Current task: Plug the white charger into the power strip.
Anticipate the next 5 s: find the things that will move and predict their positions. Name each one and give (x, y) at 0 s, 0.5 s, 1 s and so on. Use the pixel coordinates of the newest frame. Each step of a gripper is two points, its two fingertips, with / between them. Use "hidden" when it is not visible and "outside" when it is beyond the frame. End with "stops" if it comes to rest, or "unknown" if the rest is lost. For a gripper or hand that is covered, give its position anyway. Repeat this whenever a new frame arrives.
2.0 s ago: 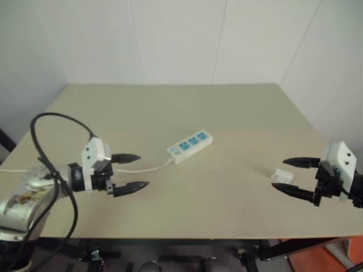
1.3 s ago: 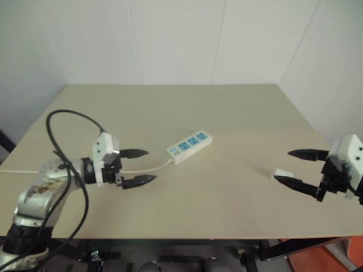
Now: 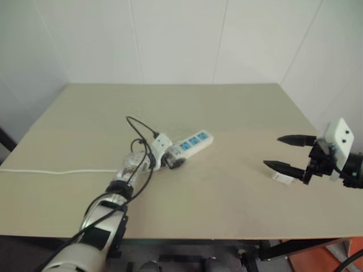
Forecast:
white power strip with blue sockets: (191, 147) (193, 147) (197, 163) (202, 183) (202, 183) (202, 182) (203, 183) (203, 184) (209, 186) (212, 188) (212, 189)
left gripper: (174, 145)/(186, 159) (177, 147)/(188, 160) (180, 159)/(188, 176) (183, 172)/(187, 194) (185, 171)/(189, 193) (187, 170)/(191, 192) (187, 172)/(190, 192) (187, 173)/(190, 193) (193, 175)/(196, 195) (196, 176)/(199, 197) (196, 177)/(199, 198)
right gripper: (277, 139)/(263, 162) (276, 140)/(262, 163) (277, 141)/(262, 164) (276, 141)/(261, 164) (276, 141)/(261, 163) (276, 141)/(261, 163) (279, 139)/(264, 160) (283, 137)/(268, 156) (285, 147)/(273, 164) (284, 164)/(278, 179) (281, 170)/(276, 186)

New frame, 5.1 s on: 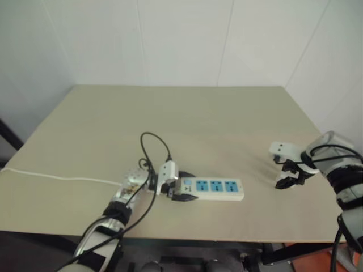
white charger: (288, 180) (285, 179) (285, 179) (285, 179) (276, 173) (235, 154) (207, 168) (203, 171) (199, 174) (197, 175) (199, 177)
right gripper: (281, 171)/(275, 188) (281, 172)/(275, 188) (280, 172)/(274, 186) (278, 172)/(272, 183) (267, 166)/(262, 175) (229, 146)/(225, 153) (202, 161)/(198, 168) (198, 164)/(194, 171) (193, 166)/(190, 174) (191, 169)/(188, 177) (194, 170)/(191, 179)

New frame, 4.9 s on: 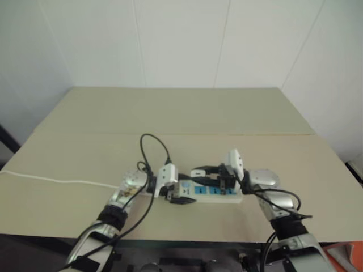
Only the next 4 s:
left gripper: (194, 179)/(197, 201) (194, 180)/(197, 201) (192, 179)/(195, 200) (191, 178)/(193, 199) (190, 178)/(193, 199) (188, 178)/(191, 199) (182, 176)/(184, 199) (155, 171)/(156, 198) (130, 168)/(134, 196)
right gripper: (192, 169)/(191, 178) (199, 171)/(195, 181) (196, 171)/(193, 181) (193, 171)/(191, 181) (193, 171)/(191, 181) (194, 171)/(193, 188) (208, 165)/(207, 187) (243, 160)/(240, 183) (272, 166)/(266, 189)

